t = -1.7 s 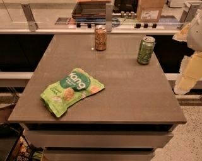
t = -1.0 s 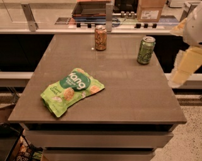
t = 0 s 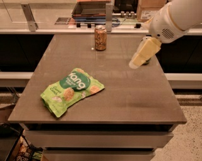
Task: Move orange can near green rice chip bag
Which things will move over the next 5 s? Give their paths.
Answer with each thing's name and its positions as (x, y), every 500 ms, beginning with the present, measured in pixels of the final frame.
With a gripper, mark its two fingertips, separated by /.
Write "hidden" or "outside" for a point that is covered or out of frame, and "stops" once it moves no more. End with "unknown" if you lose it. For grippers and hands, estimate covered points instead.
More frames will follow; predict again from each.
robot gripper: (132, 66)/(134, 59) (124, 61)/(127, 54) (120, 57)/(123, 51) (116, 52)/(119, 46) (105, 45)/(109, 40) (97, 40)/(101, 35) (92, 39)/(96, 34) (89, 37)/(93, 33) (89, 39)/(94, 34) (89, 41)/(94, 35) (89, 40)/(94, 35)

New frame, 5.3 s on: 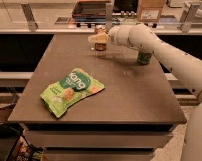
orange can: (101, 38) (100, 38) (100, 38) (99, 38) (99, 38) (99, 36) (102, 32) (105, 33) (108, 36) (110, 40) (112, 45)
robot gripper: (89, 39)/(94, 35) (90, 37)/(95, 33) (93, 36)/(96, 33) (92, 36)/(96, 33) (92, 36)/(95, 33) (93, 33)/(96, 30) (96, 30)/(99, 26) (99, 31)/(102, 28) (102, 34)/(105, 30) (103, 38)/(106, 33) (105, 43)/(108, 38)

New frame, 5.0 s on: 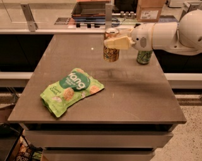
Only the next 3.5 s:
orange can: (112, 45) (114, 54) (116, 62) (117, 70) (116, 78) (114, 80) (113, 80) (112, 80)
robot gripper: (105, 43)/(108, 38) (107, 52)/(110, 46) (109, 62)/(113, 55) (110, 69)/(113, 63) (109, 77)/(112, 70) (107, 80)/(110, 72) (105, 80)/(109, 73) (104, 80)/(108, 73)

